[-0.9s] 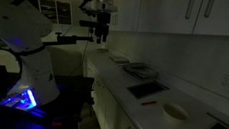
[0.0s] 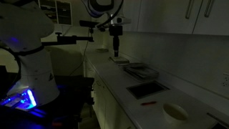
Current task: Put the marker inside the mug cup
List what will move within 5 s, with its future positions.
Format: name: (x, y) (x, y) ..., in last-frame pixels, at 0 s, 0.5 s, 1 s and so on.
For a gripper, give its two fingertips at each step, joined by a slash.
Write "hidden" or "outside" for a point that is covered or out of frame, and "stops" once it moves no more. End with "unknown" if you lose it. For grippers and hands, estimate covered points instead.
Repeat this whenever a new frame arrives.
red marker: (148, 103) (148, 103) (148, 103) (148, 103) (148, 103) (148, 103) (149, 103) (149, 102) (151, 101) (159, 99) (168, 98)
gripper: (116, 56)/(117, 53) (144, 75)/(137, 70) (146, 76)/(139, 71) (147, 83)/(140, 76) (153, 99)/(145, 90) (155, 102)/(147, 94) (155, 105)/(150, 99) (154, 102)/(153, 101) (158, 100)/(156, 98) (176, 98)/(174, 97) (178, 97)/(177, 96)

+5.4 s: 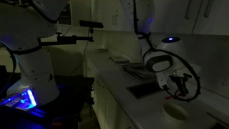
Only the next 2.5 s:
red marker: (174, 96) (176, 100) (177, 104) (179, 107) (181, 112) (182, 116)
gripper: (183, 96)/(182, 94) (194, 105)/(193, 103) (189, 104)/(188, 102) (188, 107)/(187, 105) (189, 110)/(187, 104) (184, 107)/(182, 96)

